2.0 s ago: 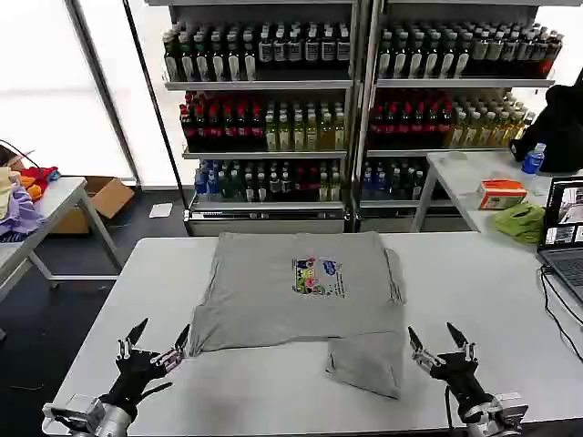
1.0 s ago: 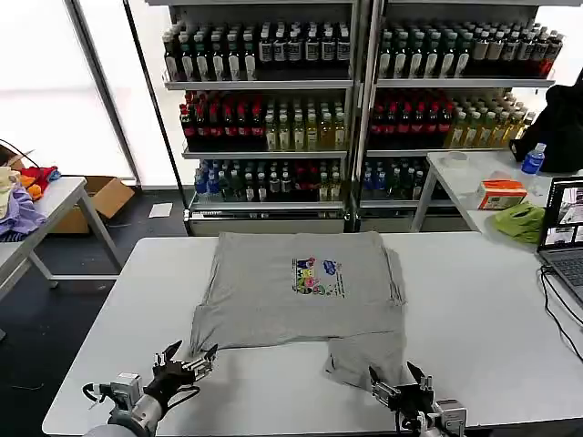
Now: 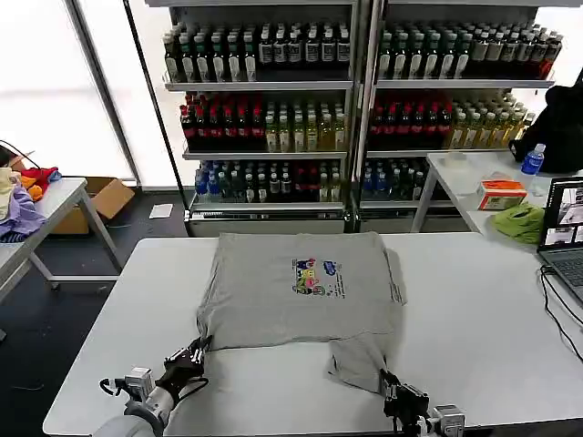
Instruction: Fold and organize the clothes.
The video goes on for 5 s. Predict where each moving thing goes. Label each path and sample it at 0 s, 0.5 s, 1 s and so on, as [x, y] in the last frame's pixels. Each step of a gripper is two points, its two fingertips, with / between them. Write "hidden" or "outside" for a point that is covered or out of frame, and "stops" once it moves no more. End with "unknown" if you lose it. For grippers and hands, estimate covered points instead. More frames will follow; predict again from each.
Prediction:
gray printed shirt: [305, 298] [302, 307] [300, 318] [301, 313] [302, 296] [301, 290] [301, 290] [301, 290] [301, 290] [304, 297] [302, 324]
robot's left gripper: [211, 342]/[211, 342] [205, 351]/[205, 351] [198, 370]/[198, 370] [200, 360]/[201, 361] [202, 313]/[202, 313] [190, 293]/[218, 295] [180, 296]/[209, 298] [193, 319]/[213, 320] [204, 325]/[204, 325] [196, 331]/[196, 331] [182, 376]/[183, 376]
robot's right gripper: [380, 369]/[380, 369] [382, 382]/[382, 382] [381, 405]/[381, 405] [392, 348]/[392, 348] [388, 291]/[388, 291] [356, 282]/[383, 279] [368, 295]/[398, 291] [389, 317]/[389, 317] [392, 323]/[392, 323] [394, 335]/[394, 335] [407, 371]/[407, 371]

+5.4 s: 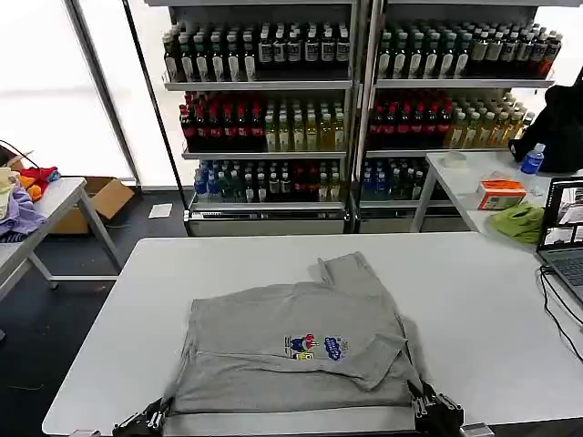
gray printed shirt: [301, 345] [301, 345] [301, 345] [300, 345] [299, 345] [299, 345] [297, 345] [294, 345] [293, 349] [296, 358] [305, 365]
robot's left gripper: [153, 401]/[187, 400] [130, 364]/[166, 366] [159, 315]/[188, 322] [186, 298]/[210, 306] [195, 302]/[218, 309] [216, 302]/[216, 302] [214, 296]/[215, 296] [210, 288]/[210, 288] [210, 295]/[210, 295] [206, 315]/[207, 315] [191, 346]/[218, 359]
robot's right gripper: [396, 378]/[431, 371] [405, 325]/[438, 318] [374, 272]/[400, 265] [357, 263]/[380, 255] [346, 266]/[364, 259] [347, 266]/[347, 266] [347, 268]/[347, 268] [353, 265]/[353, 265] [367, 271]/[367, 271] [383, 309]/[383, 309] [379, 341]/[407, 337]

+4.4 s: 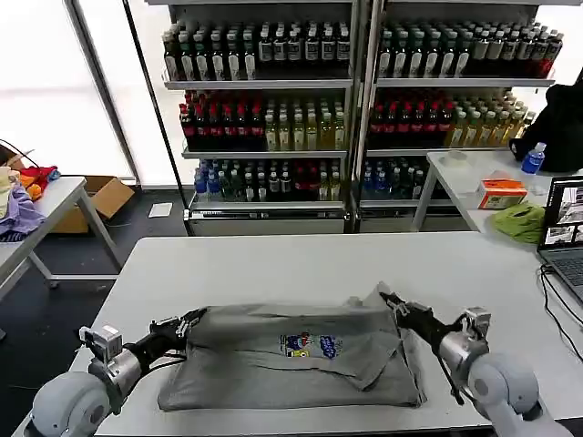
gray printed shirt: [294, 356] [303, 364] [307, 367] [307, 367] [307, 367] [304, 367] [296, 366] [235, 355] [191, 347] [211, 348] [228, 351]
robot's left gripper: [207, 309]/[207, 309] [194, 342]/[221, 355] [169, 346]/[200, 357] [164, 348]/[197, 351] [191, 356]/[205, 356] [200, 360]/[201, 360] [189, 352]/[190, 352] [113, 330]/[114, 330] [92, 294]/[94, 294] [168, 288]/[169, 288] [220, 313]/[221, 313]
robot's right gripper: [382, 298]/[382, 298] [376, 341]/[404, 337] [398, 324]/[428, 318] [419, 316]/[452, 309] [426, 315]/[459, 308] [428, 312]/[462, 305] [428, 304]/[462, 298] [429, 299]/[462, 293] [421, 300]/[454, 294] [413, 304]/[445, 297] [403, 312]/[435, 306]

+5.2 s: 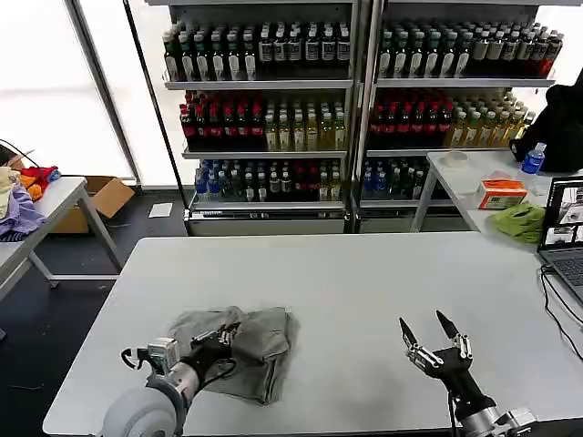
gray printed shirt: [228, 353] [229, 353] [229, 353] [229, 353] [229, 353] [231, 353] [229, 352] [166, 336] [118, 323] [160, 320] [254, 337]
robot's left gripper: [237, 321]/[238, 321] [239, 313]/[257, 314] [236, 313]/[266, 314] [196, 305]/[228, 305] [173, 331]/[204, 329] [192, 341]/[193, 341] [192, 335]/[193, 334] [129, 318]/[129, 318] [62, 286]/[63, 286] [172, 291]/[173, 290] [281, 321]/[307, 316]

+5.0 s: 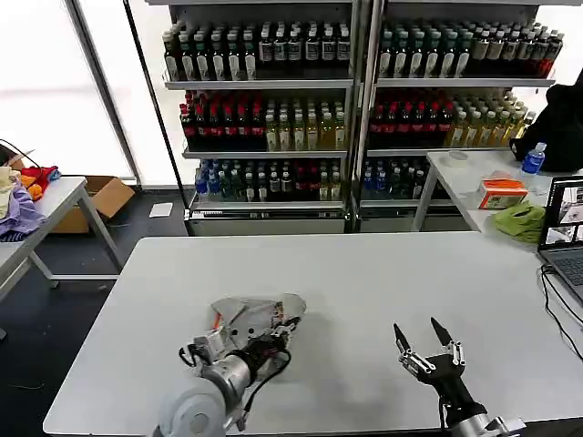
gray printed shirt: [252, 337] [281, 340] [281, 340] [286, 339] [313, 338] [339, 337] stops
robot's left gripper: [276, 321]/[303, 316] [301, 299]/[326, 293] [227, 274]/[253, 268] [191, 273]/[217, 265] [181, 274]/[206, 265] [180, 275]/[205, 265] [184, 275]/[208, 265] [185, 277]/[209, 267] [187, 278]/[211, 268] [183, 278]/[208, 269] [172, 285]/[200, 279]
robot's right gripper: [395, 320]/[427, 315] [355, 330]/[384, 326] [333, 328]/[333, 328] [327, 328]/[327, 328] [353, 326]/[359, 326] [379, 324]/[408, 321] [384, 294]/[415, 290] [359, 301]/[387, 298] [356, 311]/[383, 311] [372, 286]/[401, 285] [424, 296]/[458, 294]

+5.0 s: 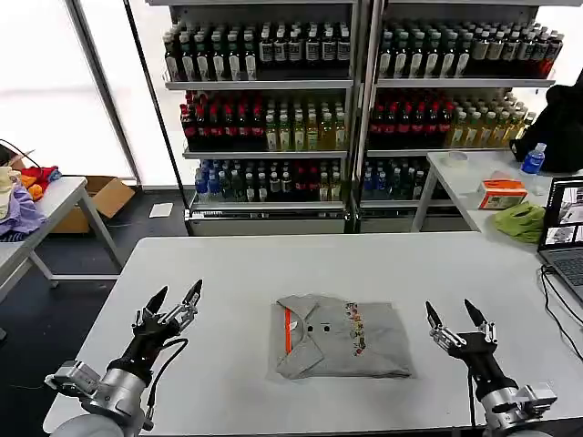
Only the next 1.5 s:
robot's left gripper: [172, 285]/[200, 279] [174, 297]/[206, 295] [172, 301]/[205, 300] [172, 302]/[205, 302]
robot's right gripper: [424, 296]/[458, 294] [452, 311]/[486, 310] [464, 316]/[499, 318] [463, 318]/[497, 319]

